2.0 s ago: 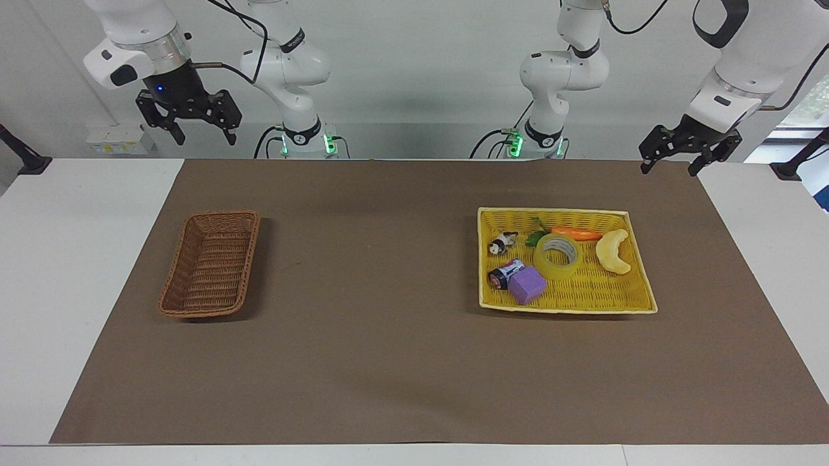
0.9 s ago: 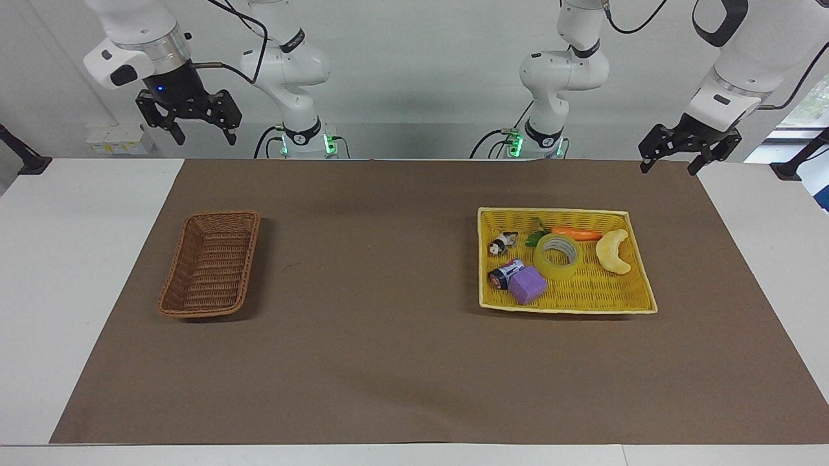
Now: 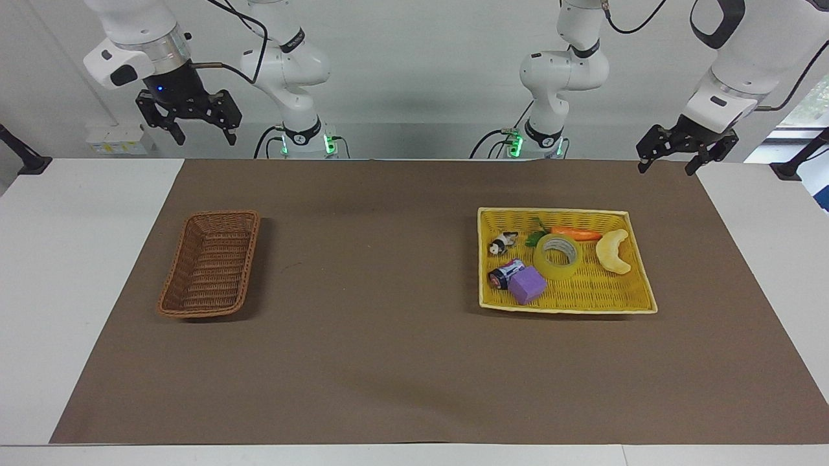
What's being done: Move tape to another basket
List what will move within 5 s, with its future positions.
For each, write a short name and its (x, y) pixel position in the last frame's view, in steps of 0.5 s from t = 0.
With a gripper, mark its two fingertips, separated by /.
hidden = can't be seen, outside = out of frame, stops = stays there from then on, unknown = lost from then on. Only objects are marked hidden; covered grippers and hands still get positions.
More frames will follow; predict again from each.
yellow tape roll: (558, 256) (558, 256) (558, 256) (558, 256) (558, 256) (558, 256) (558, 256) (558, 256) (557, 255) (564, 247) (570, 234)
robot's left gripper: (645, 170)/(690, 172) (645, 170)/(690, 172) (644, 169)/(689, 171) (643, 169)/(687, 170) (636, 169)/(680, 171) (590, 199)/(632, 207) (576, 223)/(616, 232) (564, 257)/(600, 266) (566, 267)/(581, 271) (575, 258)/(583, 261) (588, 239)/(597, 241)

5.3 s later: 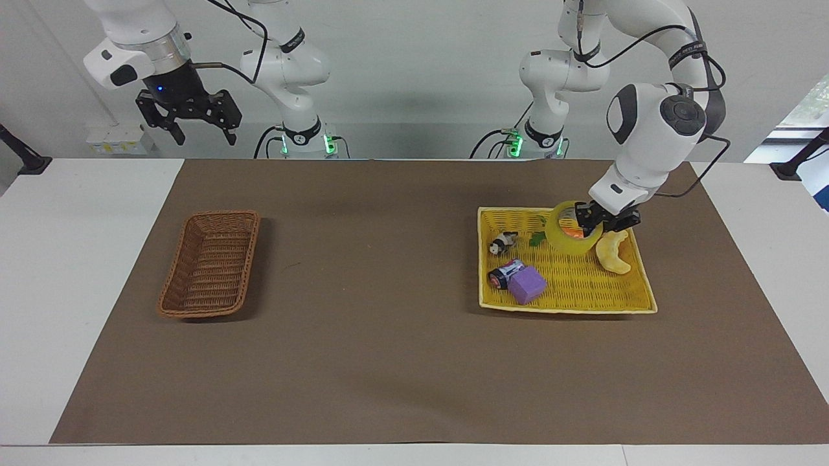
yellow tape roll: (573, 228) (478, 208) (438, 196) (371, 174) (357, 174) (343, 169) (335, 167) (304, 168) (237, 189) (195, 242) (188, 266)
robot's left gripper: (571, 236)/(580, 237) (490, 219)/(499, 220) (421, 203)/(429, 206) (377, 187)/(384, 191) (361, 191)/(369, 195) (345, 183)/(352, 187) (337, 171)/(351, 180) (380, 167)/(404, 181) (479, 221)/(507, 223) (572, 220)/(607, 223) (616, 211)/(660, 214)
robot's right gripper: (184, 141)/(232, 141) (178, 144)/(227, 144) (263, 163)/(306, 155) (308, 176)/(344, 163) (313, 177)/(345, 162) (320, 175)/(344, 163) (312, 175)/(332, 165) (280, 179)/(299, 170) (208, 188)/(230, 181) (177, 248)/(202, 242) (168, 273)/(191, 264)

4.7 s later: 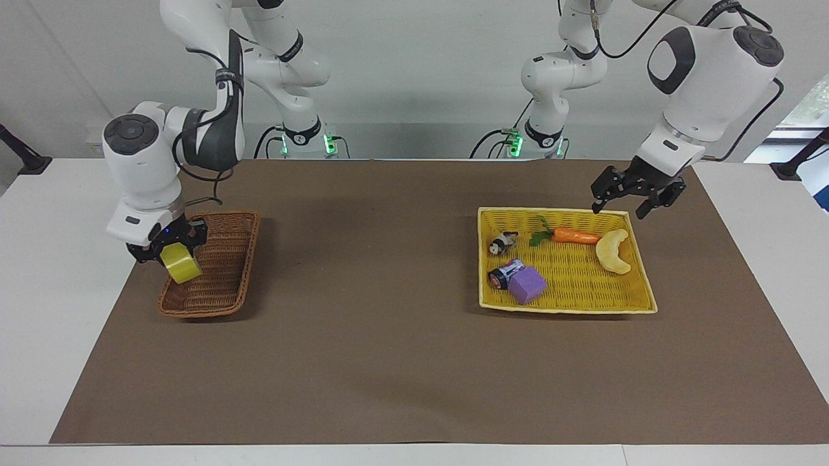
yellow tape roll: (180, 261) (194, 269) (198, 269) (209, 262) (219, 253) (225, 244) stops
robot's left gripper: (598, 212)/(639, 217) (624, 211)/(668, 214) (625, 211)/(669, 214) (640, 208)/(686, 209) (644, 186)/(691, 188) stops
robot's right gripper: (163, 264)/(188, 256) (181, 274)/(203, 264) (192, 271)/(212, 262) (198, 262)/(224, 251) (217, 255)/(253, 242) (208, 242)/(247, 239) (176, 213)/(218, 218) (225, 158)/(265, 167) (192, 130)/(233, 138) (194, 134)/(236, 141) (197, 137)/(240, 144)

